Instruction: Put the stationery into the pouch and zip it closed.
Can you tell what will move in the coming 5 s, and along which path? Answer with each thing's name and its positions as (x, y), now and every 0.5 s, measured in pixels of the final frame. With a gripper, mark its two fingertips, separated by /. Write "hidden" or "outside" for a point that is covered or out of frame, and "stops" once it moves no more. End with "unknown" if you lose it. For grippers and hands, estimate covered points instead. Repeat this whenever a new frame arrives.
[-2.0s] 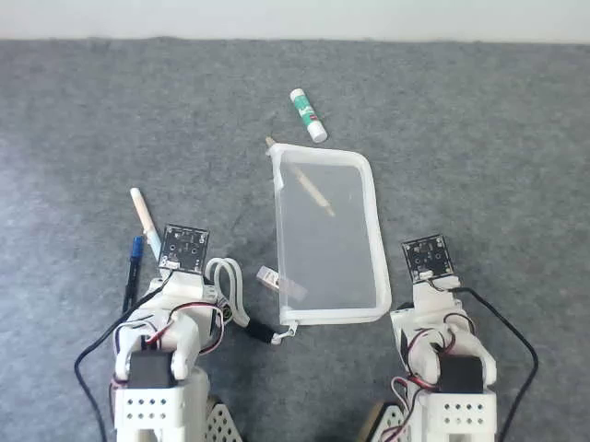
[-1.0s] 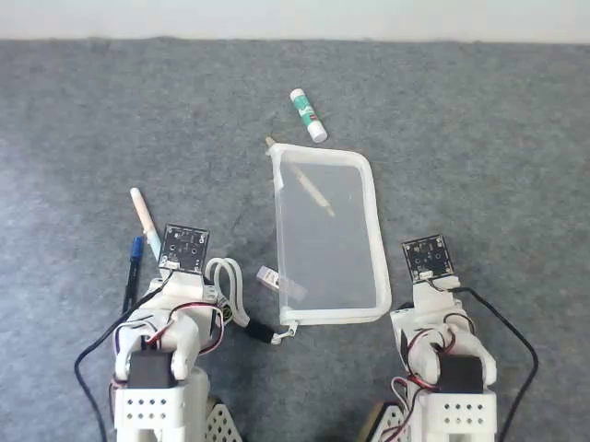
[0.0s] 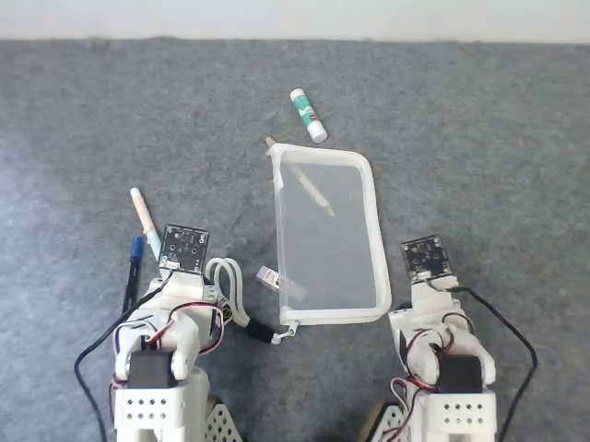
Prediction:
translucent mesh zipper pouch: (329, 235) (329, 235) (329, 235) (329, 235) (329, 235) (329, 235) (329, 235) (330, 218) (329, 194) (328, 178) (329, 177)
green and white glue stick: (308, 115) (308, 115) (308, 115) (308, 115) (308, 115) (308, 115) (308, 115) (308, 115) (305, 100) (301, 88) (300, 88)
small lilac pencil lead case: (281, 284) (281, 284) (281, 284) (281, 284) (281, 284) (281, 284) (281, 284) (281, 283) (284, 270) (288, 261) (288, 256)
right gripper: (407, 306)/(416, 304) (394, 304)/(403, 301) (395, 284)/(405, 281) (391, 280)/(401, 277) (387, 276)/(397, 273) (348, 300)/(356, 296) (339, 310)/(348, 307) (338, 293)/(348, 289) (346, 267)/(356, 264) (346, 252)/(356, 250) (329, 257)/(339, 255)

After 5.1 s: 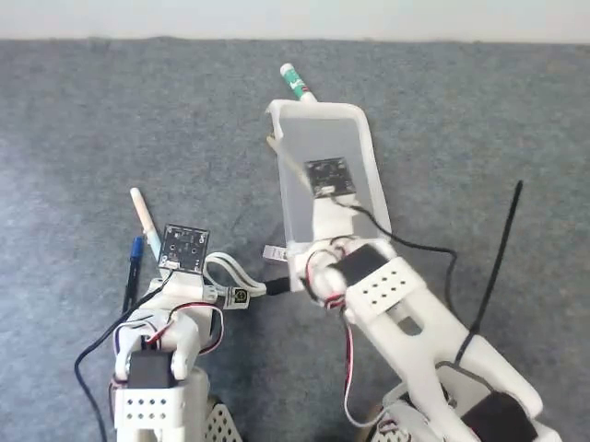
right gripper: (325, 258)/(336, 256) (300, 268)/(314, 266) (290, 257)/(315, 257) (286, 267)/(315, 267) (288, 265)/(316, 266) (293, 266)/(319, 265) (298, 270)/(323, 264) (292, 273)/(318, 269) (289, 274)/(314, 269) (296, 279)/(316, 273) (305, 285)/(320, 278)

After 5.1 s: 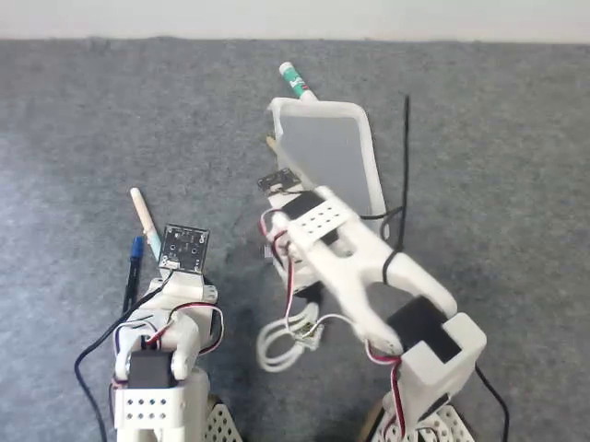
translucent mesh zipper pouch: (328, 175) (332, 177) (334, 178) (335, 179) (335, 179) (335, 179) (337, 179) (339, 179) (340, 179) (341, 174) (339, 164)
left gripper: (192, 287)/(201, 289) (192, 287)/(201, 289) (192, 287)/(201, 289) (192, 287)/(201, 289) (192, 287)/(201, 289) (192, 287)/(201, 289) (192, 287)/(201, 289) (192, 287)/(201, 289) (192, 287)/(201, 289) (186, 269)/(195, 270) (177, 227)/(194, 227)
right gripper: (307, 286)/(321, 279) (331, 291)/(343, 283) (335, 288)/(347, 280) (334, 287)/(351, 276) (333, 291)/(356, 277) (338, 293)/(356, 281) (344, 293)/(355, 284) (347, 287)/(357, 279) (350, 281)/(360, 273) (345, 259)/(354, 252) (331, 227)/(341, 221)

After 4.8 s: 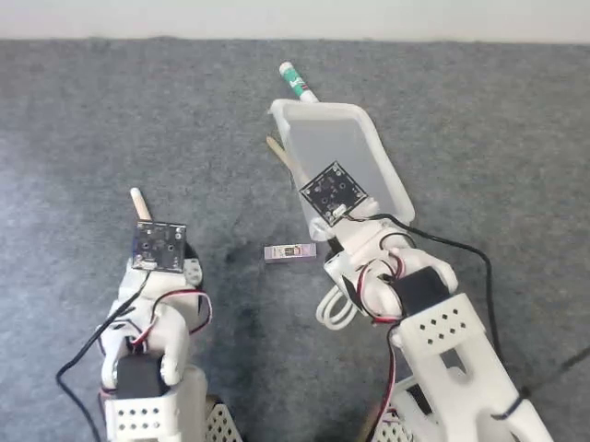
translucent mesh zipper pouch: (340, 168) (338, 158) (327, 165) (322, 175) (324, 180) (323, 181) (318, 183) (315, 185) (306, 187) (290, 190) (302, 190)
left gripper: (177, 241)/(185, 241) (177, 205)/(207, 204) (212, 219)/(255, 224) (224, 220)/(280, 236) (228, 223)/(277, 239) (228, 223)/(277, 240) (228, 222)/(275, 240) (228, 222)/(273, 240) (230, 223)/(255, 233) (216, 221)/(225, 224) (189, 219)/(196, 219)
right gripper: (336, 237)/(346, 230) (324, 214)/(333, 207) (303, 227)/(313, 220) (291, 243)/(301, 236) (299, 251)/(308, 244) (291, 258)/(300, 251) (287, 262)/(296, 255) (287, 264)/(296, 257) (294, 264)/(303, 257) (304, 257)/(314, 250) (322, 244)/(331, 237)

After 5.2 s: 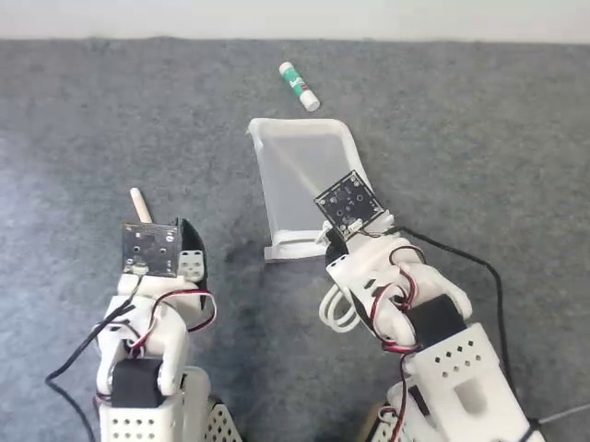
translucent mesh zipper pouch: (314, 189) (311, 189) (310, 185) (315, 187) (316, 198) (314, 204) (314, 202) (312, 205) (305, 222) (273, 218) (247, 213)
left gripper: (177, 218)/(184, 218) (208, 229)/(249, 238) (227, 228)/(269, 240) (229, 227)/(270, 239) (226, 226)/(268, 238) (224, 225)/(267, 237) (225, 226)/(267, 239) (226, 228)/(267, 242) (223, 227)/(254, 242) (198, 222)/(212, 228) (179, 220)/(188, 223)
right gripper: (331, 238)/(340, 231) (323, 243)/(332, 236) (316, 250)/(325, 243) (312, 257)/(321, 250) (311, 262)/(320, 255) (311, 265)/(320, 257) (310, 264)/(319, 257) (309, 266)/(318, 258) (305, 275)/(316, 265) (305, 278)/(316, 267) (312, 271)/(322, 261)

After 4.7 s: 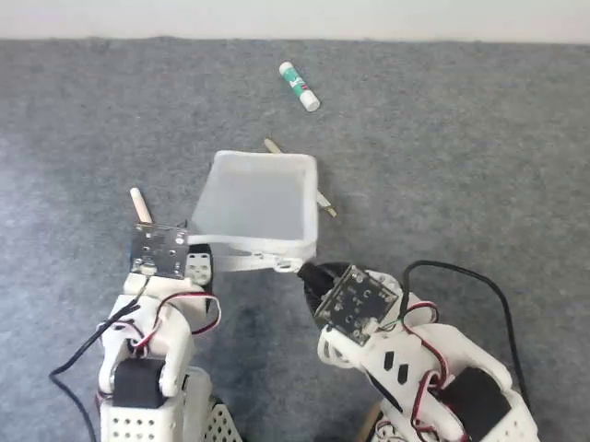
translucent mesh zipper pouch: (255, 213) (241, 213) (237, 212) (230, 216) (218, 209) (210, 205) (203, 214) (187, 215) (187, 215) (183, 215) (179, 215)
left gripper: (187, 220)/(195, 224) (174, 219)/(183, 222) (170, 219)/(178, 222) (166, 218)/(173, 221) (153, 210)/(161, 213) (141, 210)/(150, 213) (136, 211)/(144, 213) (119, 214)/(128, 215) (119, 214)/(128, 215) (114, 214)/(123, 215) (110, 215)/(118, 216)
right gripper: (306, 278)/(316, 267) (316, 267)/(326, 257) (328, 260)/(342, 247) (337, 254)/(368, 228) (351, 244)/(365, 234) (354, 241)/(362, 237) (354, 240)/(362, 236) (338, 210)/(348, 204) (320, 175)/(332, 169) (308, 154)/(324, 146) (296, 133)/(317, 123)

